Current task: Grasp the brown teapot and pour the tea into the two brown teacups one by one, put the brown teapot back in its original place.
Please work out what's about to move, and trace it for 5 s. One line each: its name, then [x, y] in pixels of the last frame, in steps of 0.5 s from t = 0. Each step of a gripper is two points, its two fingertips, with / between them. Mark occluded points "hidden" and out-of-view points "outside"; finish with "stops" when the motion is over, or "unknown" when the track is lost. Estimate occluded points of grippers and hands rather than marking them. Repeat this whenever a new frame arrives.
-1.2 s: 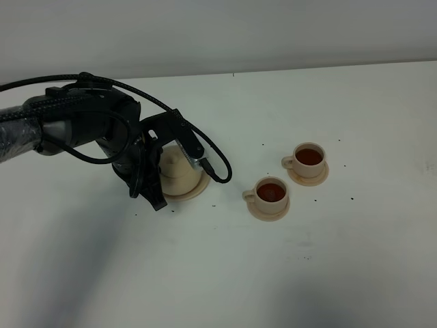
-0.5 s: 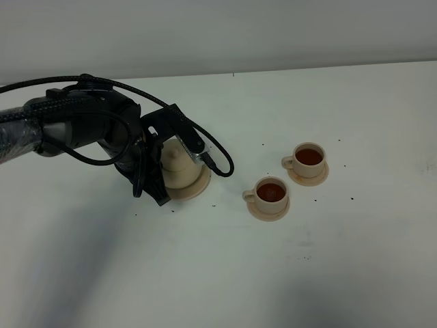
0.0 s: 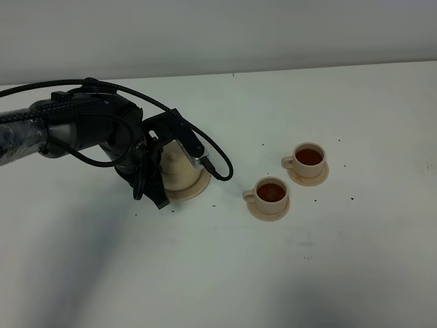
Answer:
black robot gripper: [157, 188]/[150, 182] [162, 192]/[147, 180] [167, 197]/[142, 176] [138, 177]/[112, 151] [116, 163]/[91, 135] outside outside outside outside outside outside

